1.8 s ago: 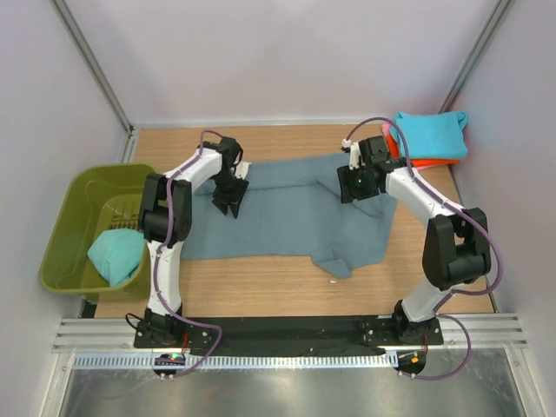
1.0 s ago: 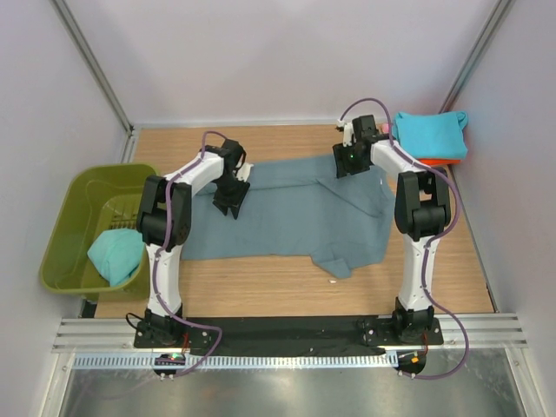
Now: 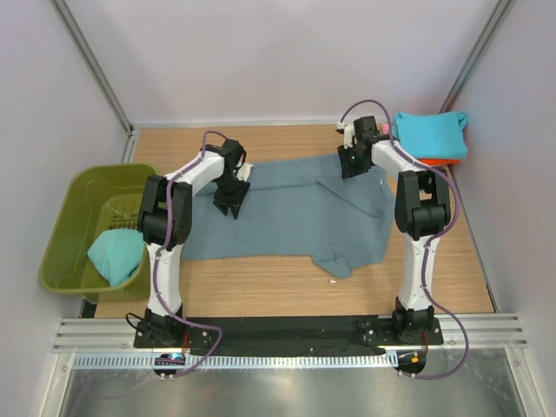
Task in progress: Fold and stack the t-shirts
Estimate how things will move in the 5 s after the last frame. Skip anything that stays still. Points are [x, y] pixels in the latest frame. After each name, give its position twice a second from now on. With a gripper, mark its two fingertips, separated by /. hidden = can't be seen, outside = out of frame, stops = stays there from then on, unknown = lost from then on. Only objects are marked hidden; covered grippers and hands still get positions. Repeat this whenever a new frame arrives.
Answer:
robot's left gripper: [228, 215]/[236, 217] [228, 215]/[236, 217] [228, 215]/[236, 217] [228, 214]/[236, 217] [213, 189]/[225, 194] [190, 177]/[199, 181] [195, 184]/[201, 186] [198, 187]/[198, 187] [192, 184]/[202, 187] [192, 171]/[200, 173] [196, 179]/[200, 180]
robot's right gripper: [343, 178]/[349, 176] [346, 179]/[346, 179] [338, 188]/[338, 188] [340, 191]/[350, 189] [351, 180]/[361, 178] [353, 174]/[364, 172] stops

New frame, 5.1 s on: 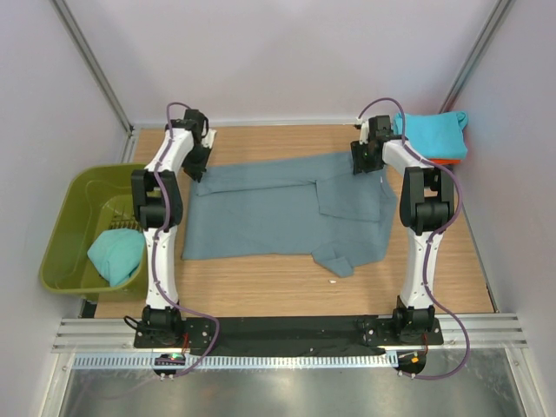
grey-blue t-shirt: [293, 211] [293, 211] [293, 211] [293, 211] [293, 212] [294, 213] [294, 209] [291, 195] stops
robot's left gripper: [196, 180]/[199, 180] [198, 181]/[201, 182] [200, 182]/[200, 182] [196, 186]/[196, 186] [195, 185]/[201, 185] [202, 192]/[207, 193] [202, 185]/[207, 185] [201, 168]/[209, 169] [202, 170]/[211, 172] [213, 212]/[220, 214] [218, 203]/[225, 204]
robot's right gripper: [355, 173]/[366, 171] [355, 173]/[366, 171] [355, 173]/[366, 171] [355, 173]/[366, 171] [355, 173]/[365, 171] [357, 175]/[368, 173] [361, 173]/[372, 170] [363, 158]/[374, 154] [367, 144]/[382, 139] [345, 236]/[357, 231] [355, 215]/[369, 212]

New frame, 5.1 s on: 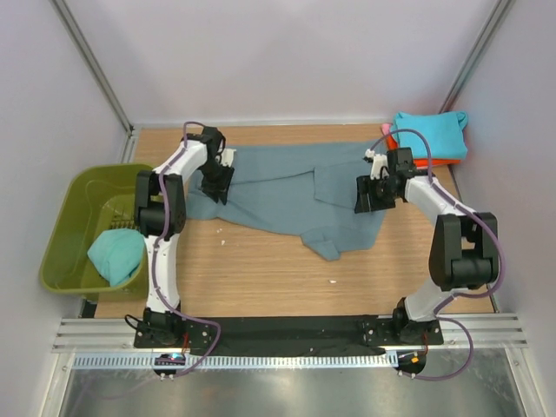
grey-blue t-shirt: [293, 193] [292, 193] [291, 191] [292, 186] [292, 183] [292, 182] [292, 182] [292, 181] stops
robot's left gripper: [219, 202]/[225, 203] [213, 217]/[220, 218] [217, 190]/[223, 191] [218, 196]/[224, 197] [218, 191]/[226, 192] [215, 214]/[224, 216] [217, 218]/[225, 220] [216, 218]/[225, 220] [216, 213]/[223, 215] stops
robot's right gripper: [356, 211]/[370, 209] [360, 193]/[374, 193] [359, 183]/[373, 182] [359, 172]/[374, 171] [361, 167]/[376, 165] [343, 204]/[354, 198] [336, 237]/[345, 228] [337, 238]/[344, 231] [340, 226]/[341, 225] [334, 196]/[334, 195] [324, 189]/[324, 189]

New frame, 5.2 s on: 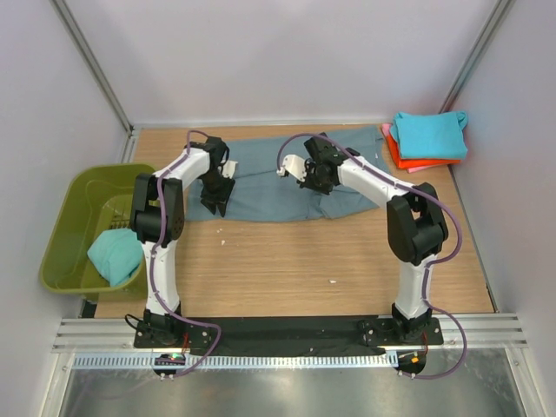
robot's right gripper: [319, 190]/[319, 189] [309, 193]/[309, 192] [298, 203]/[298, 202] [300, 196]/[302, 185] [357, 195]/[367, 194] [347, 208]/[354, 214] [348, 206]/[354, 212] [348, 210]/[355, 216] [348, 207]/[354, 212] [343, 209]/[349, 213] [344, 210]/[347, 212]

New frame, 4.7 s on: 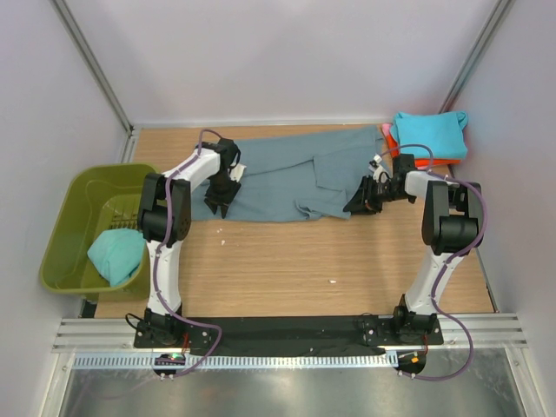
robot's left gripper: [217, 214]/[225, 217] [217, 214]/[225, 217] [217, 214]/[225, 217] [215, 215]/[223, 218] [188, 213]/[197, 218] [183, 219]/[191, 224] [187, 218]/[193, 222] [186, 223]/[191, 226] [187, 230]/[192, 233] [191, 231]/[192, 231] [191, 194]/[191, 194]
robot's right gripper: [344, 210]/[347, 212] [344, 210]/[348, 212] [347, 211]/[347, 211] [358, 193]/[358, 193] [360, 193]/[360, 193] [360, 194]/[360, 194] [360, 194]/[360, 194] [360, 196]/[360, 196] [361, 196]/[361, 196] [364, 193]/[364, 193] [376, 153]/[376, 153]

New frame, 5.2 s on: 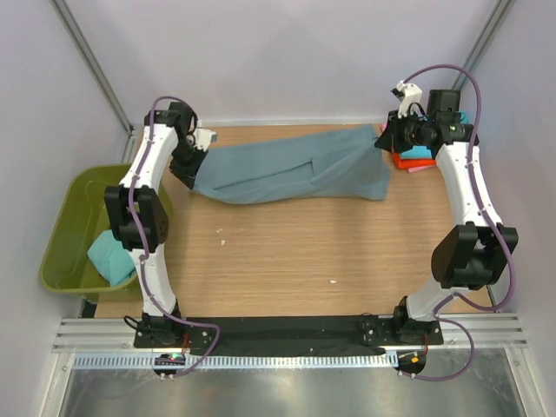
robot's left gripper: [192, 187]/[192, 187] [196, 166]/[196, 167] [194, 167]/[194, 167] [190, 161]/[190, 161] [174, 162]/[191, 169] [206, 163]/[223, 172] [201, 186]/[218, 193] [199, 190]/[215, 197] [196, 197]/[213, 203] [203, 173]/[219, 178] [201, 186]/[216, 190]
robot's right gripper: [377, 144]/[377, 144] [370, 110]/[370, 110] [351, 121]/[352, 121] [355, 103]/[355, 103] [346, 119]/[360, 115] [346, 141]/[361, 140] [361, 160]/[377, 161] [368, 178]/[369, 178] [376, 186]/[378, 186] [371, 163]/[385, 165] [342, 167]/[354, 169]

